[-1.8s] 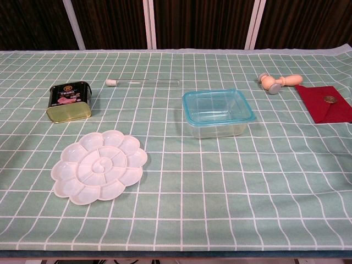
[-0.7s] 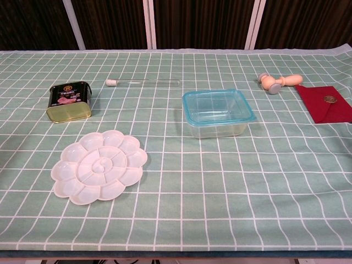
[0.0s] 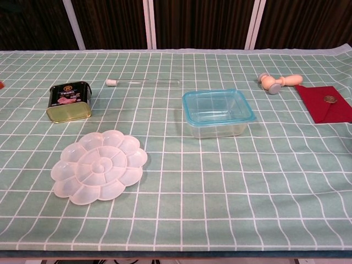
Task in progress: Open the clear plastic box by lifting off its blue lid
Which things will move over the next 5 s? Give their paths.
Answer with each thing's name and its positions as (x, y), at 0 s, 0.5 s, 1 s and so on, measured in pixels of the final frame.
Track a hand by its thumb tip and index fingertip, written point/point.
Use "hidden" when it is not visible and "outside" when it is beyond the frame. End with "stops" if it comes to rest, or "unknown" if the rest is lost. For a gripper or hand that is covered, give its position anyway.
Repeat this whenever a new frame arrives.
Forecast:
clear plastic box: (217, 116) (217, 116) (217, 116) (217, 117) (219, 116) (220, 117) (218, 120) (216, 129) (216, 143) (216, 148) (213, 144)
blue plastic lid: (217, 107) (217, 107) (217, 107) (218, 107) (220, 107) (220, 108) (218, 111) (217, 119) (217, 134) (217, 138) (214, 135)
left robot hand: (3, 86)/(22, 9) (147, 101)/(160, 43) (188, 121)/(194, 71) (214, 134)/(215, 88) (221, 136)/(225, 92) (216, 136)/(232, 94) (208, 139)/(237, 97) (204, 148)/(239, 106) (203, 162)/(240, 120) (202, 167)/(240, 125) (200, 164)/(237, 121)
right robot hand: outside outside outside outside outside outside outside (301, 164)/(295, 87) (247, 176)/(244, 98) (232, 170)/(235, 97) (236, 165)/(241, 95)

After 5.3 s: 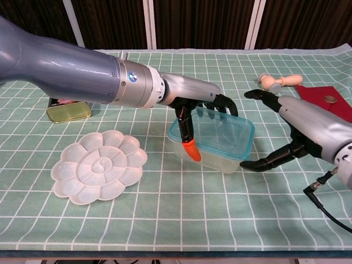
clear plastic box: (211, 141) (209, 142) (209, 143) (209, 145) (209, 148) (210, 150) (212, 151) (209, 152) (208, 151) (206, 150) (203, 148)
blue plastic lid: (212, 132) (210, 133) (210, 135) (210, 136) (210, 137) (210, 138) (213, 139) (209, 138) (208, 139) (207, 139) (204, 136)
left robot hand: (199, 161)/(235, 119) (197, 161)/(233, 120) (197, 163)/(234, 122) (197, 165)/(234, 124) (196, 168)/(234, 126) (197, 169)/(234, 128) (201, 170)/(236, 128) (198, 170)/(232, 129) (198, 170)/(231, 128) (196, 169)/(230, 127) (194, 170)/(230, 122)
right robot hand: (240, 164)/(245, 95) (242, 164)/(248, 96) (241, 164)/(247, 96) (239, 163)/(248, 96) (238, 159)/(250, 92) (236, 159)/(248, 90) (235, 161)/(244, 87) (231, 158)/(240, 84) (231, 163)/(237, 87) (228, 162)/(234, 87) (227, 156)/(235, 82)

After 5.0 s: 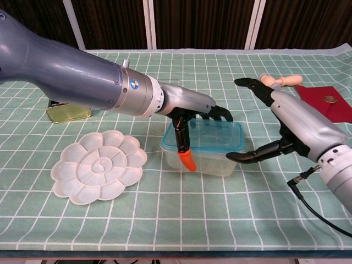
clear plastic box: (203, 147) (200, 146) (198, 146) (199, 148) (201, 147) (203, 141) (207, 135) (213, 133) (211, 139) stops
blue plastic lid: (203, 136) (200, 134) (198, 131) (199, 133) (201, 133) (203, 128) (206, 122) (212, 117) (214, 116) (218, 111) (257, 84)
left robot hand: (194, 170)/(230, 122) (191, 171)/(232, 122) (192, 172)/(234, 124) (196, 173)/(236, 125) (197, 173)/(240, 125) (194, 168)/(238, 117) (190, 159)/(231, 103) (188, 148)/(229, 93) (184, 136)/(226, 84) (172, 126)/(215, 74) (160, 114)/(203, 60)
right robot hand: (227, 155)/(235, 81) (221, 151)/(229, 77) (216, 146)/(225, 73) (217, 149)/(224, 83) (218, 150)/(223, 103) (227, 141)/(231, 111) (242, 123)/(242, 118) (243, 117)/(244, 113) (243, 107)/(244, 105) (244, 90)/(243, 90) (272, 51)/(271, 52)

